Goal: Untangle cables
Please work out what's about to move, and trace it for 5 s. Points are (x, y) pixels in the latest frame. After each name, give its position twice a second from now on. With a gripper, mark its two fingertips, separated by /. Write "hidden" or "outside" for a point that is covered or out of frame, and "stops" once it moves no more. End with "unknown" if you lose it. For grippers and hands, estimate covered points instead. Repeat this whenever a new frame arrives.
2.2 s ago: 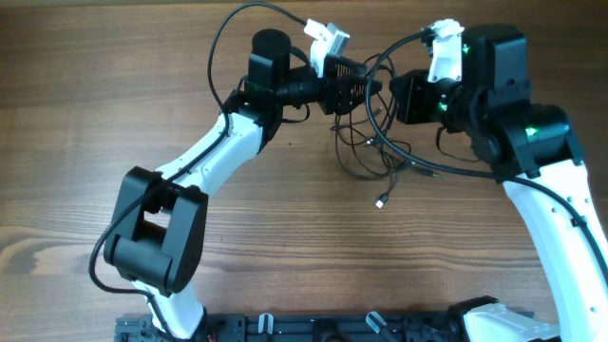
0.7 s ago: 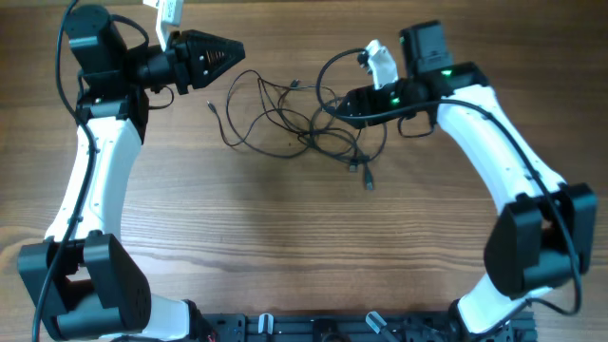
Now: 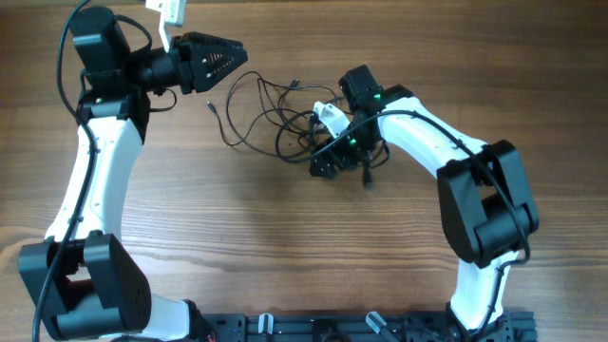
short black cable: (333, 139) (353, 145) (423, 170) (399, 155) (396, 174) (392, 180) (397, 183) (397, 184) (397, 184) (414, 154) (435, 129)
long black USB cable: (304, 125) (318, 131) (371, 152) (378, 155) (378, 155) (378, 155) (378, 155) (378, 155) (378, 155) (382, 156) (387, 158)
thin black cable: (266, 114) (283, 119) (345, 140) (353, 143) (353, 143) (354, 143) (355, 144) (355, 144) (355, 144) (354, 143) (361, 143)
robot's left gripper: (243, 48)/(246, 55) (250, 78)/(261, 82) (293, 101)/(311, 112) (250, 87)/(271, 94) (268, 98)/(289, 105) (268, 100)/(289, 107) (267, 100)/(289, 108) (267, 100)/(289, 108) (267, 100)/(289, 108) (265, 102)/(290, 110) (318, 129)/(340, 147)
robot's right gripper: (312, 173)/(334, 158) (358, 90)/(358, 90) (547, 88)/(547, 88) (408, 81)/(408, 81) (402, 122)/(449, 132) (377, 162)/(417, 180) (402, 163)/(402, 164) (402, 169)/(416, 175) (402, 174)/(411, 177) (429, 80)/(429, 80) (494, 44)/(495, 44)

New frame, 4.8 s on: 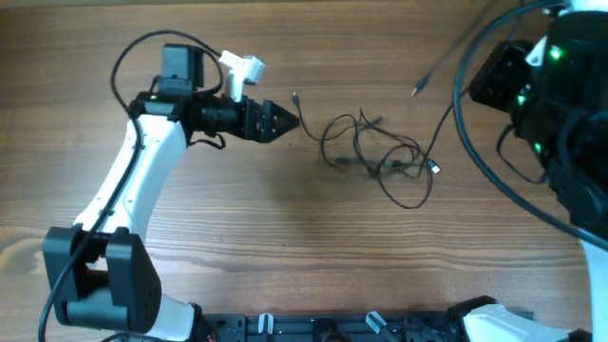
short black cable: (432, 119) (439, 140) (441, 142) (442, 139) (410, 116) (408, 113) (420, 119) (436, 124) (450, 128) (468, 130) (592, 191)
long black USB cable: (386, 157) (389, 159) (389, 160) (384, 156) (375, 153) (372, 153) (372, 153) (262, 114) (163, 128) (263, 145) (266, 148)
thin black cable: (353, 141) (369, 146) (372, 147) (372, 142) (355, 132) (355, 131) (364, 134) (250, 102) (147, 111) (243, 129) (245, 131)
robot's left gripper: (274, 114)/(300, 123) (339, 129)/(364, 154) (345, 130)/(373, 148) (371, 140)/(371, 140) (307, 85)/(307, 85) (314, 96)/(338, 104) (333, 124)/(360, 133) (283, 80)/(283, 80) (141, 56)/(141, 56) (254, 68)/(277, 75) (288, 91)/(313, 99)
robot's right gripper: (498, 47)/(498, 48) (519, 52)/(520, 52) (509, 55)/(509, 55) (507, 60)/(507, 60) (432, 43)/(433, 43) (459, 53)/(459, 53) (460, 57)/(460, 57) (508, 58)/(508, 58) (534, 79)/(535, 79) (512, 58)/(512, 58) outside

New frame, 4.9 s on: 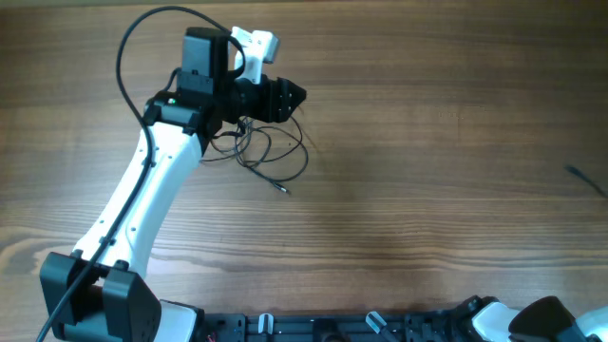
short black cable: (594, 185) (583, 215) (565, 217) (565, 217) (568, 219) stops
long black USB cable: (266, 148) (266, 148) (266, 148) (266, 148) (266, 148) (266, 148) (307, 137) (375, 119) (405, 131) (377, 156) (361, 139)
thin black cable: (245, 131) (245, 131) (245, 131) (245, 131) (245, 131) (243, 131) (282, 124) (349, 112) (380, 125) (366, 158) (368, 158)
robot's left gripper: (281, 86)/(306, 94) (293, 101)/(318, 109) (293, 102)/(318, 110) (293, 91)/(322, 102) (213, 74)/(251, 71) (158, 89)/(190, 79) (185, 95)/(213, 99) (187, 96)/(217, 101) (237, 103)/(261, 111) (207, 95)/(232, 100) (209, 99)/(232, 103)
robot's right gripper: outside outside outside outside (456, 76)/(493, 81) (326, 101)/(370, 106) (274, 144)/(309, 150) (320, 113)/(321, 113) (447, 69)/(447, 69) (331, 61)/(331, 61) (358, 61)/(359, 61)

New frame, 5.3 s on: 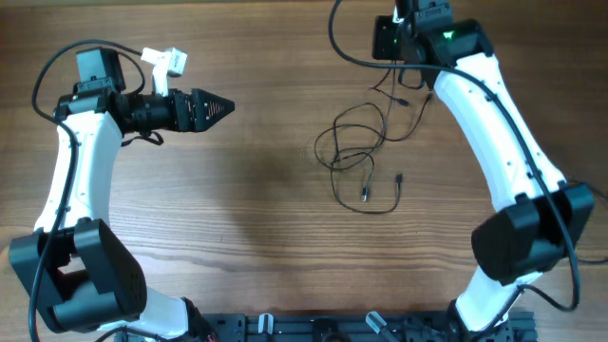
long black USB cable: (365, 138) (351, 131) (351, 131) (351, 131) (351, 131) (350, 127) (355, 117) (342, 125) (337, 129) (331, 130) (326, 131)
thin black cable: (372, 157) (373, 161) (373, 161) (373, 161) (373, 161) (376, 158) (388, 125) (364, 121) (356, 117) (347, 120) (341, 121)
robot's left gripper: (210, 103)/(233, 105) (221, 110)/(243, 111) (231, 107)/(253, 112) stops
robot's right gripper: (391, 32)/(391, 32) (364, 77)/(410, 74) (331, 130)/(371, 151) (341, 148)/(357, 160) (326, 148)/(347, 163) (337, 157)/(338, 157) (392, 108)/(393, 108) (406, 55)/(407, 55) (385, 74)/(415, 68) (345, 117)/(372, 117) (347, 126)/(347, 126)

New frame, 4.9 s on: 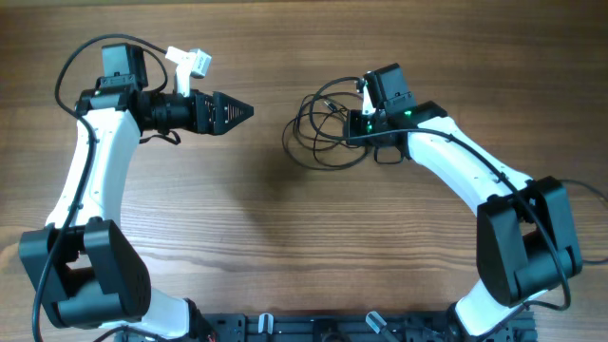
long black USB cable: (326, 131) (330, 131) (338, 134) (346, 137) (349, 148) (350, 150) (351, 147) (351, 147) (320, 134) (307, 129) (338, 132)
thin black cable: (340, 122) (351, 133) (364, 155) (370, 162) (364, 174) (361, 175) (360, 175) (360, 175) (349, 152) (396, 138) (410, 150)
robot's left gripper: (229, 105)/(253, 111) (226, 111)/(252, 115) (246, 113)/(269, 119) (298, 93)/(322, 116) (314, 106)/(326, 133) (331, 123)/(336, 147) (335, 88)/(347, 114) (342, 101)/(355, 123) (299, 104)/(299, 104) (163, 78)/(164, 78) (152, 78)/(155, 78)
robot's right gripper: (346, 130)/(356, 130) (369, 27)/(369, 27) (464, 94)/(465, 95) (403, 125)/(404, 125) (393, 138)/(394, 138) (385, 129)/(385, 129) (379, 132)/(379, 132) (377, 131)/(377, 131) (391, 126)/(391, 126) (485, 91)/(485, 91) (480, 88)/(481, 88)

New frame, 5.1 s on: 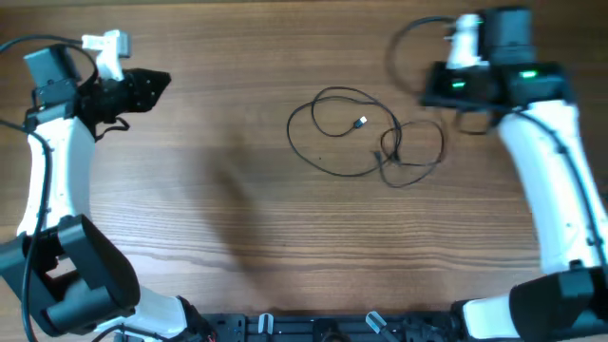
long black USB cable: (346, 133) (346, 133) (346, 133) (346, 133) (349, 130) (356, 124) (370, 118) (387, 111) (396, 110) (376, 127) (380, 143)
thin black cable: (410, 154) (389, 155) (389, 155) (389, 154) (389, 147) (389, 134) (398, 123) (412, 116) (412, 116) (359, 143) (318, 147)
robot's left gripper: (166, 77)/(168, 77) (173, 89)/(175, 89) (174, 94)/(177, 94) (175, 96)/(178, 96) (176, 97)/(179, 96) (178, 98)/(181, 98) (217, 100)/(220, 100) (236, 102)/(239, 102) stops
robot's right gripper: (430, 87)/(431, 87) (395, 106)/(427, 107) (345, 149)/(387, 139) (354, 158)/(379, 152) (364, 161)/(370, 159) (396, 68)/(397, 68) (495, 45)/(495, 45) outside (421, 22)/(421, 22) (350, 68)/(350, 68) (396, 55)/(396, 55)

